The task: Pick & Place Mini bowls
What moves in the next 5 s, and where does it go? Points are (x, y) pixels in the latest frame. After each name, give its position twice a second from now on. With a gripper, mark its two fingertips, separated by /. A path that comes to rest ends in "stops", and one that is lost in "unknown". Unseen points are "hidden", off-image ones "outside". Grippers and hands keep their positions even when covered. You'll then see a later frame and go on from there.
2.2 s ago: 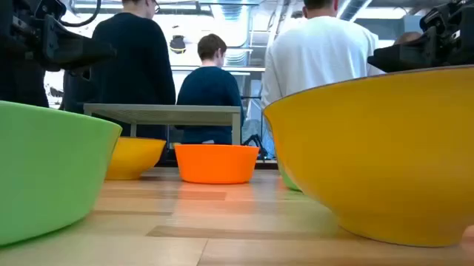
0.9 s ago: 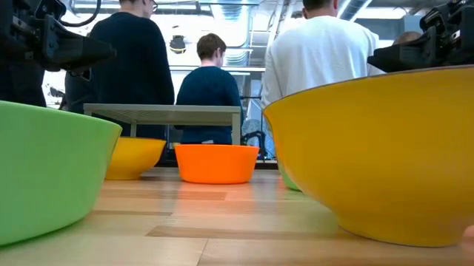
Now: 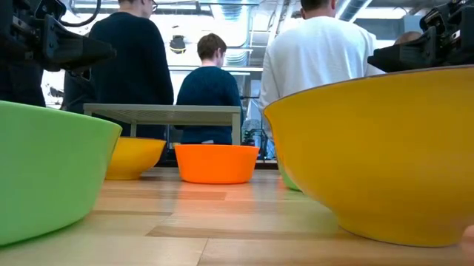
yellow mini bowl: (124, 157) (124, 157) (124, 157) (124, 157) (124, 157) (124, 157) (124, 157) (124, 157) (124, 154) (132, 125) (162, 61)
robot's left gripper: (115, 48)/(111, 43) (115, 48)/(111, 43) (115, 47)/(111, 43) (115, 47)/(111, 43) (116, 35)/(112, 30) outside (116, 58)/(103, 46) (104, 132)/(88, 131) (98, 141)/(91, 141) (118, 97)/(117, 97) (158, 40)/(157, 40)
robot's right gripper: (373, 55)/(368, 61) (373, 55)/(368, 61) (373, 55)/(368, 61) (373, 55)/(368, 61) (375, 32)/(369, 41) outside/(364, 2) (301, 39)/(298, 49) (265, 50)/(264, 58) (258, 47)/(259, 55) stops

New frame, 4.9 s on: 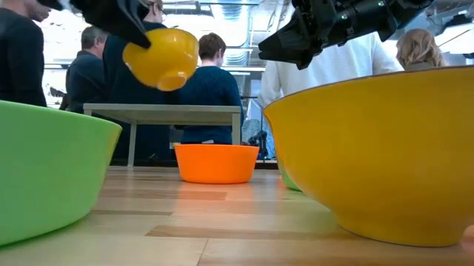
yellow mini bowl: (161, 58) (165, 73) (169, 88) (171, 97) stops
robot's left gripper: (153, 40)/(152, 40) (165, 66)/(165, 66) (166, 84)/(166, 84) (167, 92)/(167, 92) (169, 91)/(169, 91) (172, 74)/(170, 77) (159, 22)/(152, 16) (142, 64)/(130, 58) stops
robot's right gripper: (259, 47)/(259, 55) (258, 47)/(259, 55) (258, 49)/(259, 57) (258, 49)/(258, 56) (258, 49)/(258, 56) (258, 49)/(258, 56) (261, 39)/(257, 49) (230, 93)/(224, 102) (280, 98)/(279, 113) (273, 109)/(283, 123) (277, 142)/(288, 152)

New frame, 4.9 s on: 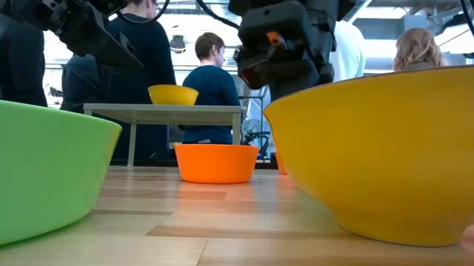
green mini bowl: hidden (327, 166) hidden (260, 66) (227, 72) (229, 88) (227, 87) (225, 90) (226, 97) (226, 101) (226, 103)
robot's left gripper: (142, 63)/(131, 55) (142, 63)/(131, 55) (142, 63)/(132, 54) (144, 60)/(134, 51) (145, 59)/(134, 50) (146, 57)/(136, 48) (146, 57)/(136, 48) (146, 56)/(137, 47) (147, 56)/(137, 46) (148, 54)/(138, 44) (147, 54)/(138, 43)
robot's right gripper: (277, 142)/(288, 152) (289, 157)/(295, 163) (315, 121)/(315, 122) (263, 64)/(263, 64) (235, 77)/(235, 77) (238, 91)/(237, 91) (235, 89)/(235, 89) (232, 88)/(232, 87) (235, 102)/(235, 102) (230, 99)/(228, 98) (220, 74)/(216, 70)

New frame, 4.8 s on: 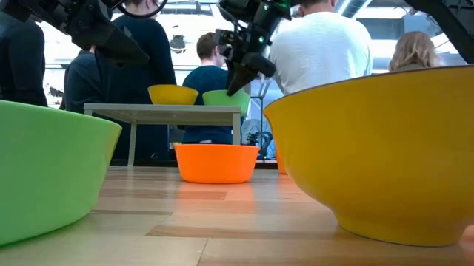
orange mini bowl: hidden hidden hidden hidden hidden hidden (70, 76) (87, 73) (104, 75) (113, 82) (123, 89)
robot's left gripper: (148, 54)/(138, 44) (137, 50)/(127, 36) (51, 108)/(37, 98) (23, 133)/(5, 127) (12, 142)/outside (1, 147)/(1, 146) (65, 90)/(65, 90) (93, 58)/(93, 58) (92, 66)/(92, 66) (106, 77)/(106, 77) (107, 81)/(107, 81)
robot's right gripper: (227, 93)/(224, 91) (225, 38)/(221, 34) (264, 36)/(262, 37) (247, 30)/(247, 30) (281, 81)/(281, 81) (265, 66)/(265, 66) (270, 75)/(270, 75) (263, 61)/(263, 61) (260, 53)/(260, 53) stops

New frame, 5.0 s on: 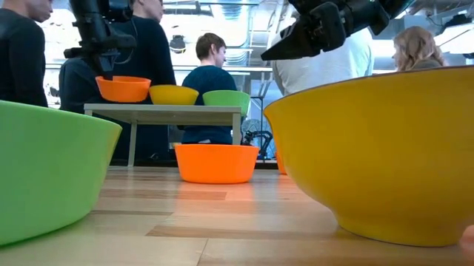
orange mini bowl: (216, 163) (216, 163) (216, 163) (216, 163) (216, 163) (216, 163) (216, 163) (216, 163) (216, 163) (211, 154) (191, 117)
robot's left gripper: (107, 81)/(107, 81) (103, 85)/(103, 85) (105, 91)/(106, 91) (108, 77)/(113, 76) (138, 15)/(138, 14) (152, 22)/(152, 22) (130, 46)/(129, 45) (112, 100)/(105, 96) (119, 85)/(112, 79) (123, 79)/(115, 74) (142, 60)/(132, 57)
robot's right gripper: (261, 56)/(261, 56) (263, 58)/(263, 59) (263, 53)/(263, 53) (262, 52)/(262, 52) (254, 32)/(254, 32) (252, 28)/(252, 28) (231, 45)/(229, 49) (210, 87)/(206, 94) (218, 148)/(217, 150) (230, 158)/(230, 158) (196, 97)/(195, 97)

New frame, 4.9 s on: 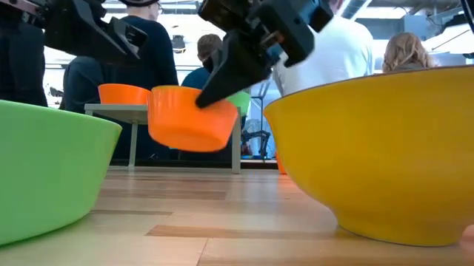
orange mini bowl: (192, 118) (189, 113) (186, 107) (178, 109) (147, 112) (93, 95) (110, 47) (117, 65) (124, 79) (126, 87) (126, 89)
robot's left gripper: (138, 55)/(127, 51) (150, 73)/(140, 73) (158, 77)/(148, 76) (150, 92)/(147, 92) (113, 89)/(112, 89) (70, 74)/(70, 74) (102, 33)/(102, 33) (113, 57)/(113, 57) (122, 72)/(122, 72) (125, 78)/(124, 78) (128, 76)/(126, 76)
robot's right gripper: (198, 103)/(198, 104) (195, 87)/(195, 87) (191, 82)/(191, 82) (184, 76)/(183, 77) (182, 73)/(178, 78) (182, 76)/(179, 82) (183, 77)/(180, 83) (182, 77)/(179, 83) (184, 83)/(182, 88) (187, 86)/(185, 91) (187, 86)/(185, 91)

